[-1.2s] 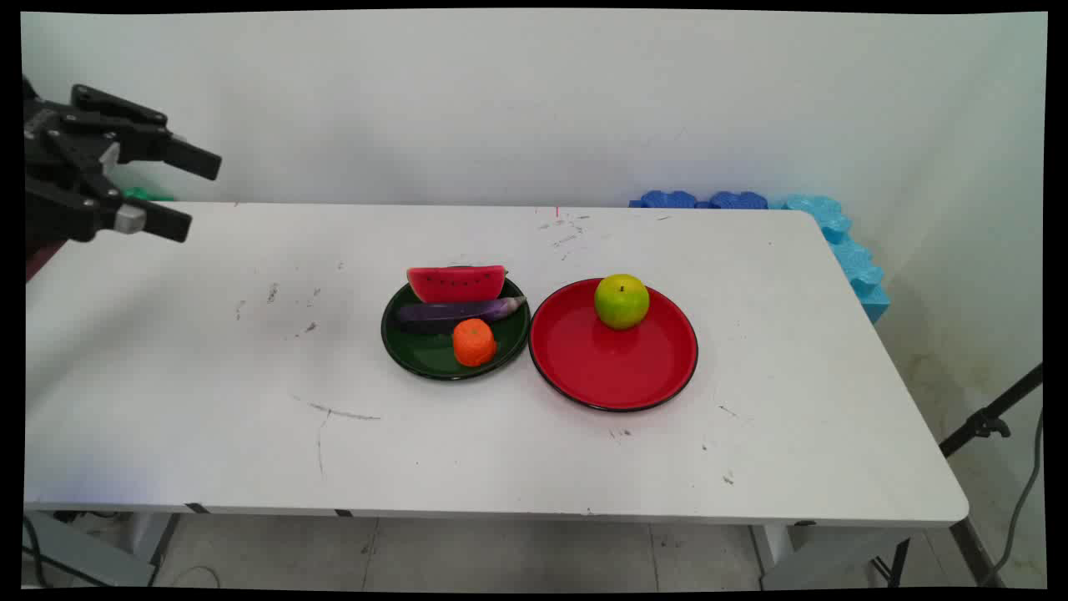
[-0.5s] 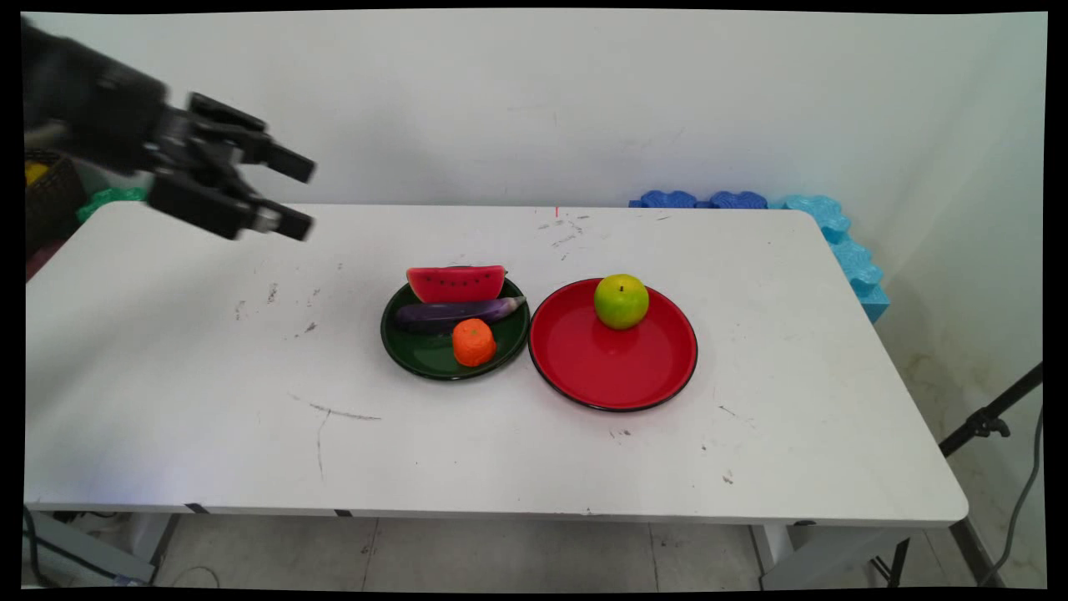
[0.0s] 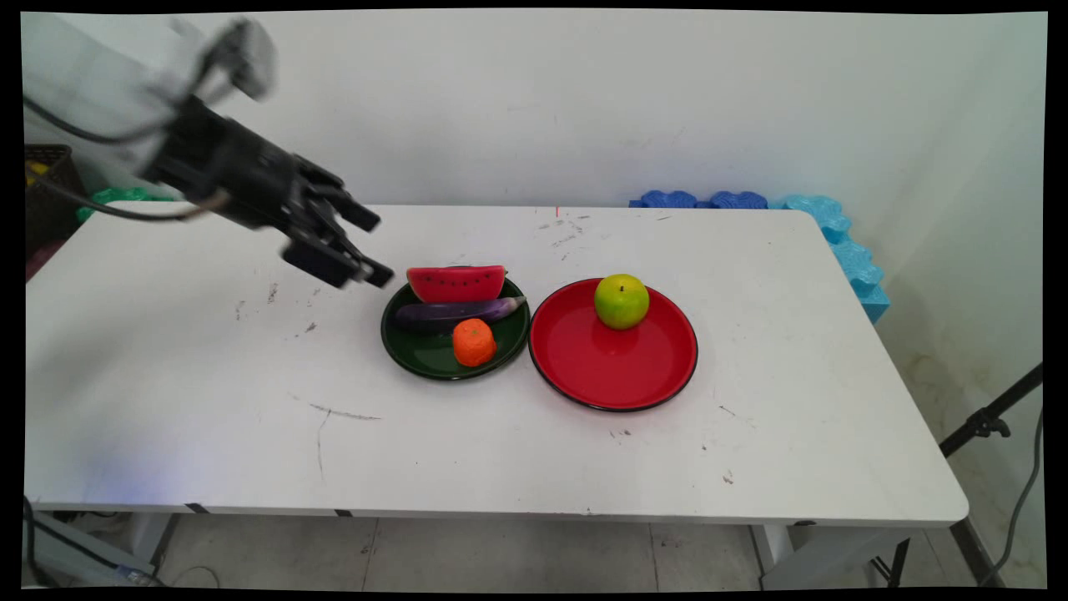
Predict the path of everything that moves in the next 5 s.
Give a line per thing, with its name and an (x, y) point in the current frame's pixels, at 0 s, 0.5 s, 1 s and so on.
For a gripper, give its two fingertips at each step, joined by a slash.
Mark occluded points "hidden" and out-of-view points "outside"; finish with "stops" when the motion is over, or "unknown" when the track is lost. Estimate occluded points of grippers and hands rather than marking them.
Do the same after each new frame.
small orange fruit: (474, 342) (474, 342) (474, 342) (474, 342) (474, 342) (476, 343) (480, 336) (501, 315) (522, 294) (526, 332) (529, 371)
black robot gripper: (389, 277)/(376, 222) (421, 306)/(413, 257) (454, 335)/(451, 293) (483, 362)/(485, 326) (478, 362)/(481, 327) (481, 351)/(484, 332) (484, 343)/(487, 326) (506, 322)/(509, 304) (529, 300)/(531, 282) (532, 341)/(534, 321) (536, 381)/(537, 359)

